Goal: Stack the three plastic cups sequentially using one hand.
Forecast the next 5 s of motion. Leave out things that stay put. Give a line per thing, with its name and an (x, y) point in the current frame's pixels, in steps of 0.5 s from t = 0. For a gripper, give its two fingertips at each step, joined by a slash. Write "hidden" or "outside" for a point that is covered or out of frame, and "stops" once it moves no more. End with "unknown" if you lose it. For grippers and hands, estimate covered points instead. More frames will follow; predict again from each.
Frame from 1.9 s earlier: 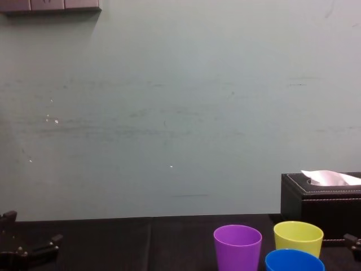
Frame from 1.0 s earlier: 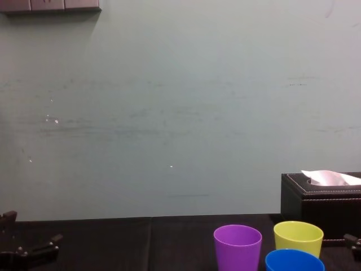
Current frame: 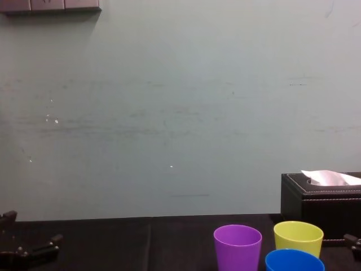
right gripper: (346, 239)/(360, 218) (358, 229)/(360, 212) outside outside outside (316, 270)/(351, 270) (301, 270)/(338, 270) (286, 270)/(324, 268) (273, 270)/(312, 266) (266, 270)/(305, 264) (270, 270)/(301, 267)

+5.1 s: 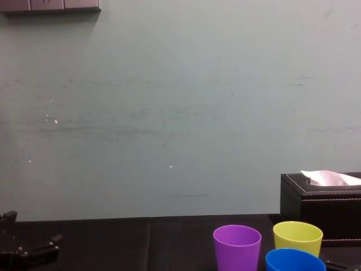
blue plastic cup: (296, 268) (296, 268) (309, 254) (298, 215) (274, 198) (259, 196) (244, 195) (243, 200) (242, 206) (240, 211) (239, 230)
right gripper: (271, 270)/(300, 268) (271, 270)/(300, 268) (286, 261)/(316, 239) (275, 214)/(306, 195) (252, 195)/(283, 178) (238, 194)/(268, 178) (224, 192)/(254, 178) (223, 198)/(252, 183) (222, 204)/(250, 189) (221, 209)/(249, 194) (219, 211)/(253, 194)

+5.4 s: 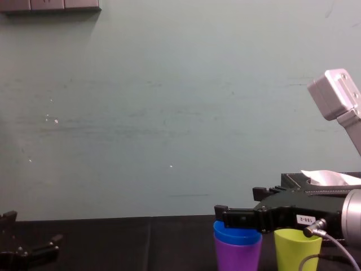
right gripper: (217, 213)/(256, 194) (231, 208)/(270, 190) (285, 216)/(327, 199) (293, 245)/(334, 228) (295, 266)/(335, 250) (288, 270)/(328, 258) (280, 267)/(318, 252) (275, 260)/(311, 243) (271, 257)/(307, 240) (271, 255)/(303, 241) (274, 253)/(302, 241)

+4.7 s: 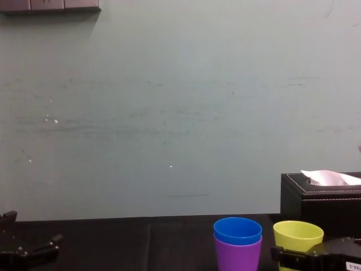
yellow plastic cup: (298, 250) (298, 249) (307, 221) (296, 201) (272, 195) (248, 188) (241, 191) (241, 197) (241, 209) (239, 223) (238, 238)
right gripper: (273, 253)/(302, 242) (274, 253)/(303, 241) (281, 220)/(310, 208) (269, 198)/(300, 186) (245, 191)/(277, 180) (221, 184)/(254, 173) (214, 188)/(247, 176) (215, 194)/(247, 182) (215, 199)/(248, 186) (213, 201)/(249, 188) (212, 203)/(250, 189)

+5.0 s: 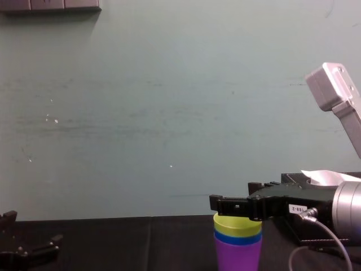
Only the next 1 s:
right gripper: (212, 203)/(250, 189) (248, 201)/(288, 188) (284, 200)/(325, 186)

